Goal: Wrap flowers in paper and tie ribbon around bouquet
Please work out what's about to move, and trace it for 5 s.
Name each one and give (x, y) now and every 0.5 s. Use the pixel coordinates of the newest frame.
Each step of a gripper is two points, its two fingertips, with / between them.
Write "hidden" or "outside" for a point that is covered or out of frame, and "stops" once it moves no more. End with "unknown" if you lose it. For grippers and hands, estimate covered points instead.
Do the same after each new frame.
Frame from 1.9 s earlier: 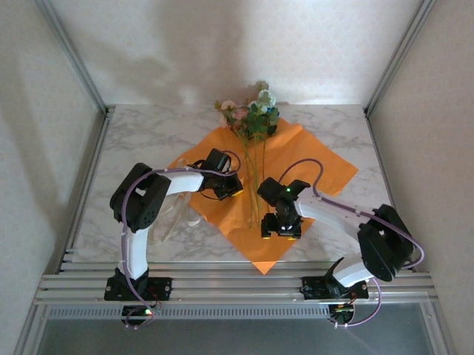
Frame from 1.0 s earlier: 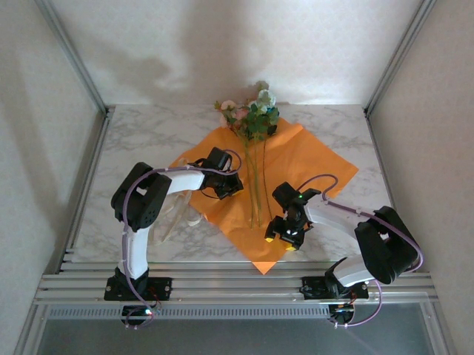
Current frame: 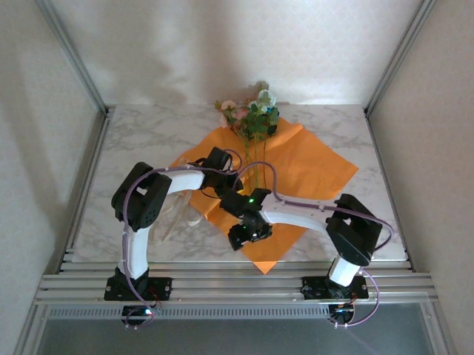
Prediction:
robot's left gripper: (242, 190)/(242, 190) (242, 190)/(242, 190) (240, 190)/(242, 189) (212, 204)/(220, 196) (215, 229)/(222, 218) (212, 240)/(218, 228) (225, 242)/(228, 232) (224, 236)/(225, 232) (225, 232)/(225, 232) stops
robot's right gripper: (239, 246)/(258, 238) (243, 251)/(258, 240) (248, 243)/(250, 241) (246, 245)/(248, 243) (247, 245)/(249, 243) (244, 244)/(246, 243) (241, 243)/(243, 242) (240, 244)/(243, 242) (238, 237)/(250, 226) (247, 250)/(253, 230) (250, 251)/(253, 241)

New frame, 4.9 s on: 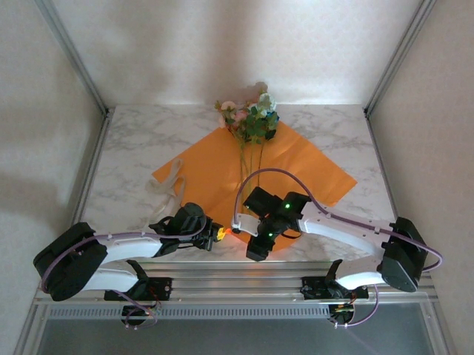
robot's left gripper: (224, 231)/(224, 231) (220, 233)/(221, 226) (212, 230)/(215, 218) (216, 219)/(220, 211) (225, 216)/(231, 210) (231, 213)/(236, 208) (230, 218)/(235, 215) stops
robot's right gripper: (250, 255)/(254, 240) (251, 233)/(251, 233) (246, 213)/(247, 213) (245, 201)/(245, 200) (249, 195)/(249, 194) (248, 190)/(248, 190) (250, 189)/(251, 188) (264, 186)/(278, 187) (266, 216)/(273, 226) (266, 218)/(271, 229) (266, 217)/(269, 224)

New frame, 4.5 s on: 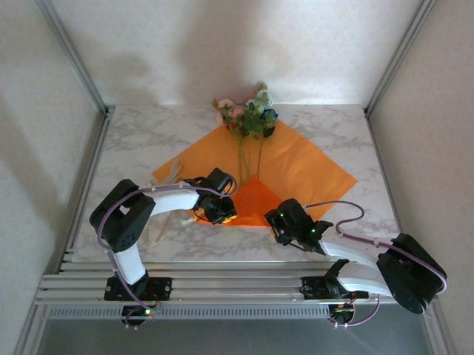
robot's left gripper: (231, 219)/(234, 217) (231, 219)/(234, 217) (233, 218)/(236, 217) (234, 218)/(236, 217) (234, 218)/(236, 217) (229, 216)/(237, 211) (212, 235)/(219, 224) (214, 232)/(217, 226) (215, 230)/(220, 223) (216, 206)/(217, 205) (214, 211)/(214, 211)
robot's right gripper: (266, 218)/(271, 229) (266, 217)/(269, 223) (274, 213)/(276, 217) (288, 212)/(290, 217) (293, 216)/(294, 216) (293, 216)/(293, 217) (294, 223)/(294, 223) stops

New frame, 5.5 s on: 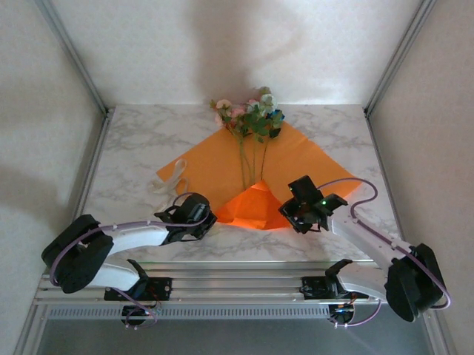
orange wrapping paper: (259, 179) (259, 179) (259, 179) (259, 178) (259, 178) (259, 178) (259, 178) (259, 178) (260, 179) (262, 178) (269, 177)
robot's left gripper: (214, 219)/(214, 219) (213, 220)/(213, 220) (214, 218)/(214, 218) (206, 219)/(212, 213) (205, 211)/(205, 211) (197, 224)/(203, 214) (203, 219)/(206, 214) (205, 219)/(208, 214) (208, 217)/(208, 217) (210, 217)/(210, 217) (227, 210)/(227, 210)
robot's right gripper: (283, 213)/(290, 223) (235, 219)/(238, 221) (234, 219)/(235, 220) (234, 219)/(235, 220) (234, 219)/(235, 219) (234, 219)/(235, 219) (234, 219)/(235, 219) (234, 219)/(235, 219) (234, 217)/(236, 219) (233, 223)/(234, 224) (231, 222)/(232, 223)

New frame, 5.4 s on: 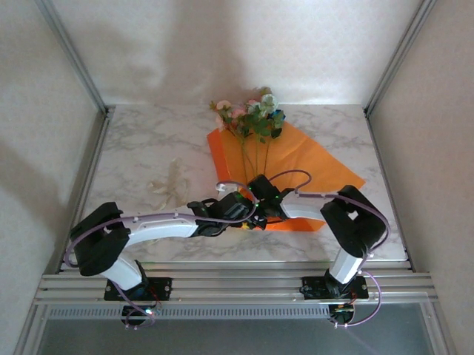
orange wrapping paper: (279, 177) (279, 177) (286, 177) (289, 176) (291, 176) (292, 177) (293, 177) (293, 177) (293, 178) stops
pink flower stem: (238, 143) (238, 143) (239, 144) (240, 144) (241, 145) (241, 146) (242, 146) (242, 146) (243, 146) (245, 146) (247, 147)
robot's left gripper: (235, 211)/(235, 211) (241, 210)/(241, 210) (256, 212)/(256, 212) (262, 215)/(262, 215) (265, 217)/(265, 217) (269, 218)/(269, 218) (271, 221)/(271, 221) (272, 221)/(272, 221) (272, 221)/(272, 221) (270, 220)/(276, 224) (235, 197)/(246, 197)
robot's right gripper: (236, 222)/(239, 224) (254, 211)/(256, 213) (263, 222)/(263, 222) (268, 221)/(270, 224) (279, 214)/(279, 214) (277, 219)/(277, 219) (281, 217)/(283, 220) (284, 192)/(292, 200) (279, 199)/(283, 204) (284, 208)/(284, 208) (285, 210)/(286, 210)

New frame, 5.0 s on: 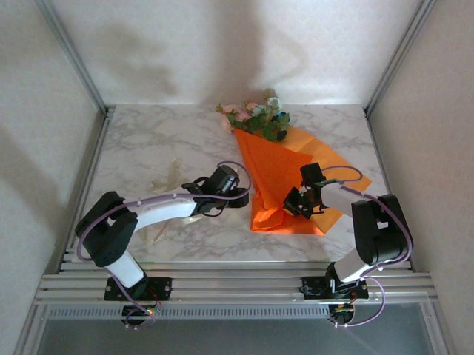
robot's left gripper: (236, 197)/(246, 197) (238, 190)/(248, 187) (248, 177)/(258, 174) (252, 178)/(254, 178) (254, 177)/(255, 177) (254, 178)/(254, 178) (254, 178)/(254, 178) (254, 178)/(254, 178) (253, 178)/(255, 177) (249, 196)/(260, 195) (252, 222)/(263, 222)
robot's right gripper: (285, 210)/(286, 210) (285, 210)/(286, 210) (285, 209)/(285, 210) (284, 208)/(286, 209) (280, 217)/(287, 226) (275, 226)/(280, 238) (276, 228)/(280, 238) (274, 216)/(279, 227) (281, 225)/(282, 227) (281, 221)/(282, 221) (284, 220)/(284, 220)

